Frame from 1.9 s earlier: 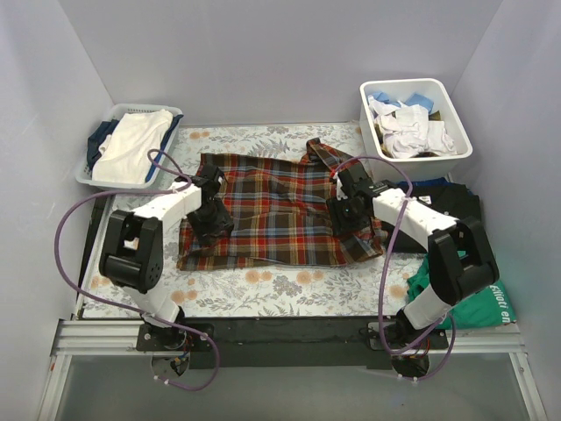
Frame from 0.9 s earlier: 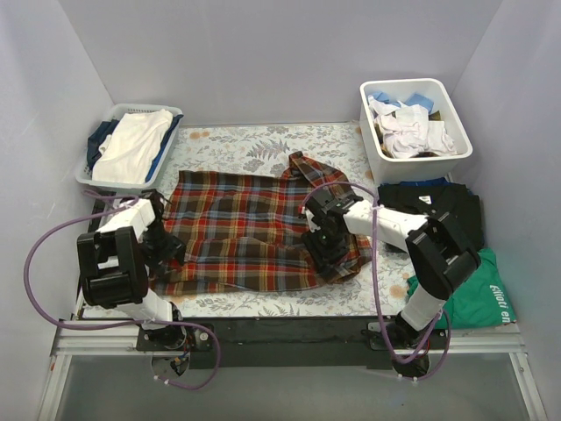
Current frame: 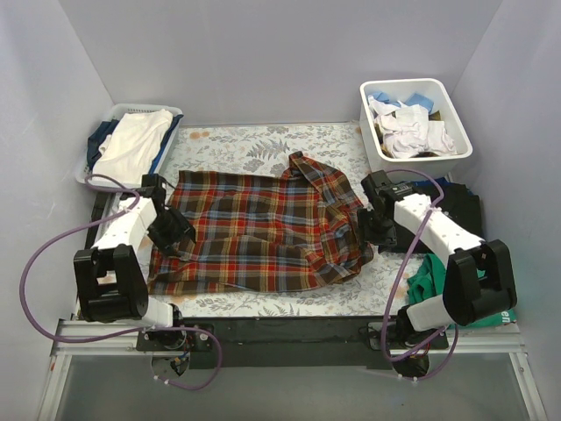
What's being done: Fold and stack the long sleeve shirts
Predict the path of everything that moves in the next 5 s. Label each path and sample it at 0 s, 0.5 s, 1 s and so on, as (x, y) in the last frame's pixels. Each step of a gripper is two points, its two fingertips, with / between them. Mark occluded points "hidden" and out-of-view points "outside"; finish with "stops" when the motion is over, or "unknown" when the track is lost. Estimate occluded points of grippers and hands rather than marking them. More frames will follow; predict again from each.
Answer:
robot's left gripper: (180, 255)/(194, 243) (192, 268)/(207, 257) (190, 276)/(204, 266) (187, 272)/(201, 262) (185, 271)/(199, 260) (184, 271)/(199, 260) (185, 259)/(200, 248) (187, 237)/(203, 224) (188, 186)/(205, 174) (194, 180)/(211, 168) (195, 176)/(214, 164)
robot's right gripper: (362, 251)/(378, 251) (349, 257)/(368, 260) (365, 260)/(365, 260) (384, 247)/(384, 247) (378, 231)/(393, 232) (345, 247)/(352, 247) (349, 273)/(355, 272) (352, 265)/(360, 264) (321, 173)/(331, 172) (307, 169)/(323, 166) (303, 175)/(320, 172)

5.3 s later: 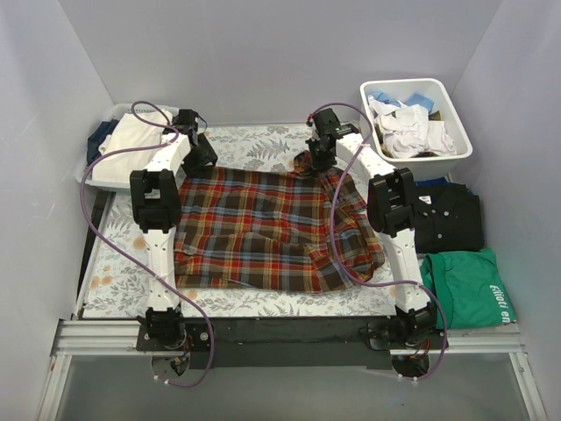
robot's left gripper: (197, 175)/(213, 166) (203, 172)/(204, 171) (197, 159)/(198, 158) (193, 182)/(195, 181) (176, 197)/(178, 195) (171, 200)/(188, 186) (255, 192)/(277, 187) (322, 201)/(345, 210) (337, 218)/(356, 233) (335, 209)/(336, 210) (289, 184)/(292, 185)
robot's right gripper: (315, 172)/(315, 172) (323, 158)/(323, 158) (330, 168)/(330, 168) (333, 180)/(333, 180) (313, 218)/(313, 218) (313, 226)/(330, 220) (342, 216)/(360, 216) (371, 206)/(387, 212) (376, 204)/(391, 212) (376, 202)/(390, 210) (368, 200)/(382, 206)

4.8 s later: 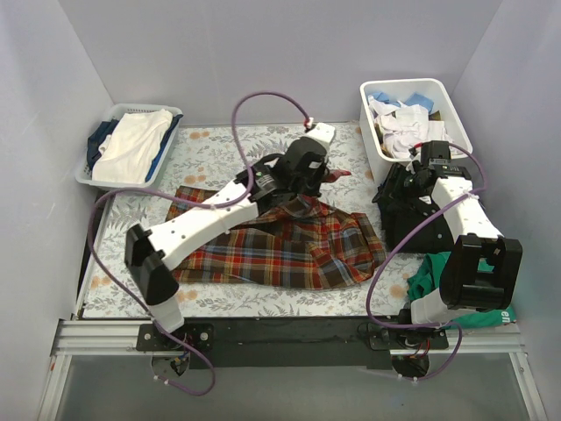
robot's left gripper: (317, 179)/(319, 180) (248, 214)/(254, 214) (225, 232)/(253, 227) (203, 247)/(228, 236) (217, 248)/(222, 246) (208, 210)/(213, 207) (183, 170)/(189, 166) (166, 165)/(171, 161) (184, 193)/(201, 184) (207, 206)/(229, 197) (216, 210)/(227, 206)
robot's right gripper: (373, 200)/(387, 208) (349, 206)/(363, 210) (334, 205)/(348, 208) (332, 205)/(346, 208) (333, 204)/(346, 207) (333, 203)/(347, 206) (327, 205)/(341, 206) (332, 212)/(346, 212) (338, 211)/(353, 210) (341, 217)/(354, 216) (350, 217)/(350, 217)

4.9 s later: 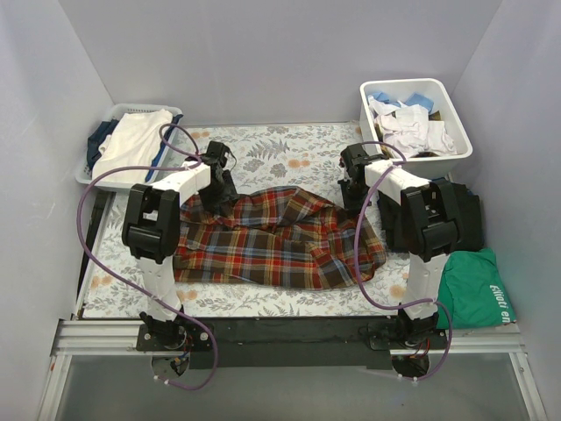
robot's left gripper: (216, 211)/(231, 206) (211, 201)/(212, 201) (192, 165)/(194, 165) (192, 153)/(193, 152) (211, 165)/(214, 163) (209, 204)/(212, 203) (207, 191)/(209, 190) (200, 174)/(203, 173) (202, 174)/(205, 173) (205, 186)/(208, 184) (192, 196)/(215, 186)
robot's right gripper: (349, 217)/(350, 217) (350, 217)/(350, 217) (364, 226)/(364, 226) (353, 204)/(368, 205) (326, 196)/(340, 195) (307, 209)/(318, 206) (323, 204)/(323, 204) (335, 201)/(335, 201) (342, 221)/(342, 221) (346, 249)/(350, 247) (336, 207)/(341, 205)

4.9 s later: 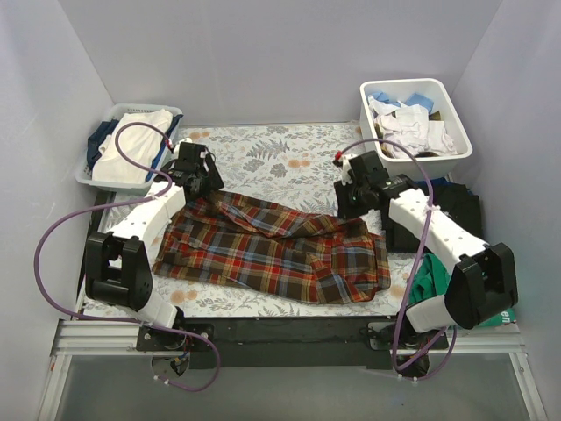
robot's left gripper: (194, 195)/(216, 185) (175, 199)/(203, 185) (181, 189)/(209, 174) (195, 187)/(223, 175) (207, 191)/(235, 183) (211, 194)/(217, 193) (225, 170)/(227, 170) (203, 218)/(219, 209) (195, 212)/(216, 199) (209, 220)/(231, 212) (200, 217)/(222, 208)
robot's right gripper: (339, 216)/(344, 215) (329, 223)/(334, 222) (338, 250)/(344, 248) (339, 256)/(344, 255) (340, 256)/(345, 254) (340, 255)/(345, 254) (340, 255)/(345, 254) (340, 255)/(345, 254) (341, 254)/(346, 253) (342, 225)/(350, 224) (337, 246)/(344, 245)

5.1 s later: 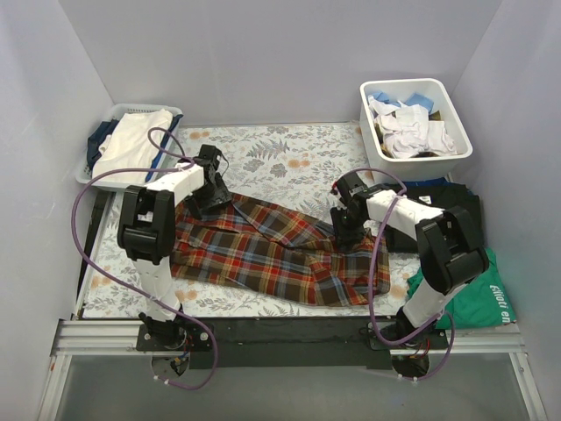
red and brown plaid shirt: (272, 251) (270, 246) (267, 242) (264, 238) (248, 220) (247, 219) (247, 221) (252, 229) (259, 239) (261, 242) (252, 228)
robot's left gripper: (199, 217)/(222, 208) (188, 217)/(210, 206) (194, 178)/(217, 166) (202, 177)/(226, 167) (183, 186)/(209, 173) (182, 182)/(207, 167) (176, 178)/(198, 158) (198, 172)/(222, 157) (275, 186)/(298, 182) (298, 206)/(323, 209) (271, 183)/(295, 176)
robot's right gripper: (338, 246)/(344, 245) (338, 230)/(345, 229) (343, 234)/(350, 233) (342, 252)/(349, 252) (324, 190)/(330, 189) (277, 179)/(284, 176) (239, 242)/(244, 237) (281, 267)/(285, 262) (304, 206)/(312, 203) (340, 200)/(348, 200) (341, 207)/(349, 207)

